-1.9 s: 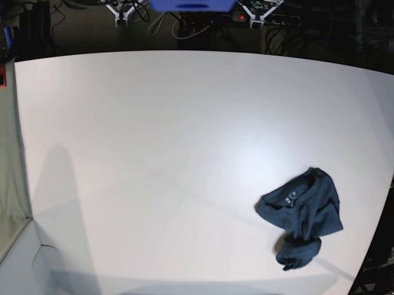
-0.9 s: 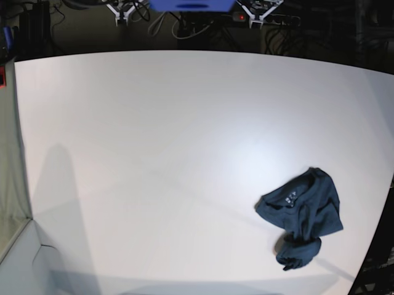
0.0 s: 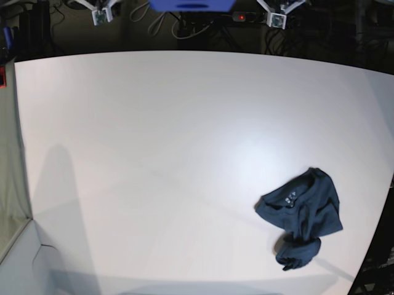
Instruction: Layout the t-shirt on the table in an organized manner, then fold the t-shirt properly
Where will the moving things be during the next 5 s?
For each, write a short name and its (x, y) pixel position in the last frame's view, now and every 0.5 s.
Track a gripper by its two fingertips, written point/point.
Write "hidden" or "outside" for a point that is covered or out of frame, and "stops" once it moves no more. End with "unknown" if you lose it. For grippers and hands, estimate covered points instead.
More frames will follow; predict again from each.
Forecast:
dark blue t-shirt: (303, 215) (303, 215) (303, 215) (303, 215) (303, 215) (302, 216) (305, 200) (324, 175) (333, 163) (342, 151) (320, 155)
robot's left gripper: (261, 22)/(261, 22) (263, 66)/(263, 66) (285, 128)/(282, 128) (322, 167)/(297, 169) (325, 185)/(303, 191) (320, 182)/(299, 188) (315, 170)/(313, 171) (371, 135)/(369, 136) outside (349, 148)/(347, 148) (277, 168)/(275, 168)
robot's right gripper: (118, 20)/(118, 20) (122, 59)/(121, 59) (154, 99)/(149, 101) (165, 104)/(148, 110) (163, 100)/(147, 106) (162, 98)/(146, 104) (163, 110)/(147, 116) (203, 132)/(186, 142) (247, 118)/(232, 129) (250, 100)/(237, 112) (203, 113)/(188, 122)

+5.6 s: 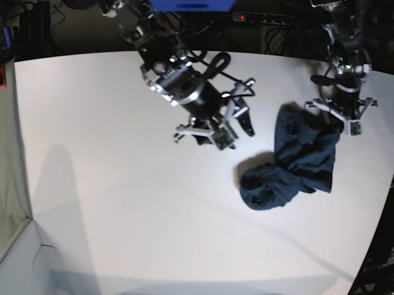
dark blue t-shirt: (294, 160) (296, 144) (289, 135) (280, 123) (280, 117) (278, 104) (279, 103) (287, 121) (274, 138) (257, 145) (259, 141)
robot's left gripper: (334, 132)/(332, 132) (333, 105)/(332, 104) (287, 87)/(285, 86) (265, 68)/(263, 67) (264, 55)/(262, 54) (282, 44)/(280, 43) (289, 48)/(287, 47) (340, 83)/(338, 82) (365, 110)/(364, 110) (361, 128)/(359, 128) (362, 123)/(361, 123)
robot's right gripper: (253, 134)/(237, 145) (287, 148)/(267, 169) (284, 143)/(265, 163) (288, 140)/(269, 160) (295, 130)/(277, 152) (289, 125)/(272, 145) (285, 135)/(281, 139) (242, 185)/(239, 187) (176, 202)/(173, 202) (120, 203)/(118, 202) (118, 164)/(117, 164)

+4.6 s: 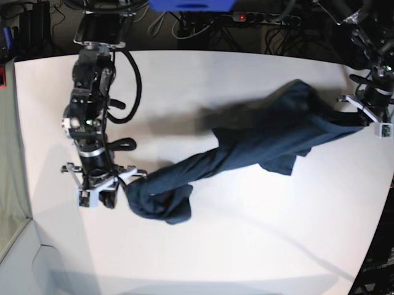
dark blue t-shirt: (254, 146) (260, 140) (261, 140) (261, 136) (262, 134) (258, 136) (244, 139) (231, 132) (223, 126) stops
robot's left gripper: (362, 125)/(360, 125) (362, 122)/(360, 122) (365, 118)/(363, 118) (364, 103)/(362, 103) (361, 99)/(359, 98) (361, 100)/(359, 100) (357, 114)/(355, 114) (355, 117)/(354, 118) (332, 106)/(330, 106) (327, 99)/(325, 99) (326, 94)/(324, 94)
robot's right gripper: (112, 206)/(111, 206) (118, 163)/(117, 163) (154, 162)/(133, 162) (174, 195)/(153, 197) (184, 187)/(164, 189) (159, 204)/(156, 204) (104, 198)/(103, 198) (79, 149)/(78, 147) (83, 152)/(77, 145) (127, 146)/(119, 141) (158, 140)/(147, 138)

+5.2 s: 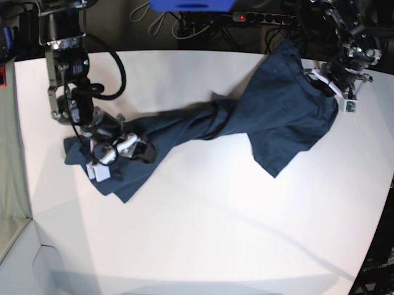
dark blue t-shirt: (223, 123) (225, 124) (228, 125) (237, 143) (243, 169) (219, 148) (216, 143) stops
robot's left gripper: (325, 94)/(323, 94) (328, 92)/(326, 91) (328, 93)/(326, 92) (328, 92)/(326, 92) (348, 98)/(346, 98) (347, 106)/(345, 105) (344, 109)/(342, 109) (344, 106)/(342, 106) (342, 100)/(341, 100) stops
robot's right gripper: (154, 160)/(142, 158) (132, 185)/(115, 178) (131, 176)/(127, 174) (136, 230)/(135, 230) (112, 281)/(112, 281) (86, 175)/(86, 175) (73, 158)/(63, 152) (138, 213)/(121, 213) (168, 208)/(148, 211) (163, 195)/(143, 195) (167, 199)/(166, 199)

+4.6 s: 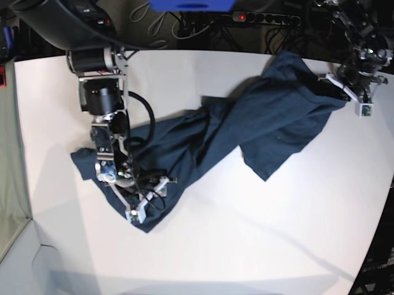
dark blue t-shirt: (215, 141) (215, 141) (219, 157) (204, 159) (177, 215) (180, 258) (179, 211) (178, 182) stops
robot's left gripper: (342, 100)/(340, 100) (342, 101)/(340, 101) (339, 109)/(338, 109) (350, 137)/(348, 137) (324, 235)/(322, 235) outside (300, 158)/(298, 157) (303, 129)/(287, 123) (311, 174)/(285, 170) (282, 187)/(259, 187) (285, 187)/(262, 186)
robot's right gripper: (164, 196)/(144, 196) (167, 203)/(166, 203) (116, 232)/(115, 232) (69, 206)/(69, 206) (72, 269)/(71, 269) outside (68, 185)/(68, 184) (83, 158)/(72, 156) (89, 138)/(77, 137) (113, 122)/(101, 120) (121, 131)/(118, 130)

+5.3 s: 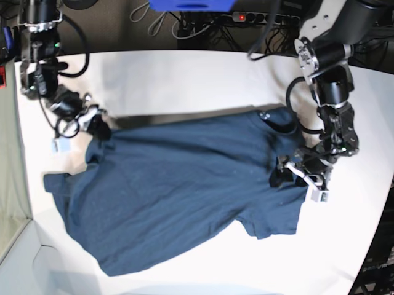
dark blue t-shirt: (179, 186) (183, 194) (188, 201) (192, 209) (192, 210) (185, 215) (179, 219) (175, 217) (171, 216) (168, 216) (167, 217)
robot's left gripper: (297, 185)/(274, 184) (301, 181)/(278, 180) (322, 191)/(292, 183) (250, 137)/(223, 125) (236, 150)/(209, 140) (216, 172)/(215, 171) (236, 217)/(234, 217) (262, 244)/(260, 243) (268, 259)/(266, 258) (272, 246)/(270, 246) (293, 235)/(266, 238)
robot's right gripper: (108, 144)/(107, 144) (106, 224)/(105, 224) (139, 262)/(139, 261) (146, 246)/(146, 246) (147, 227)/(146, 226) (135, 207)/(135, 207) (117, 217)/(116, 217) (97, 228)/(96, 228) (91, 243)/(90, 244) (117, 239)/(117, 239) (124, 241)/(123, 241)

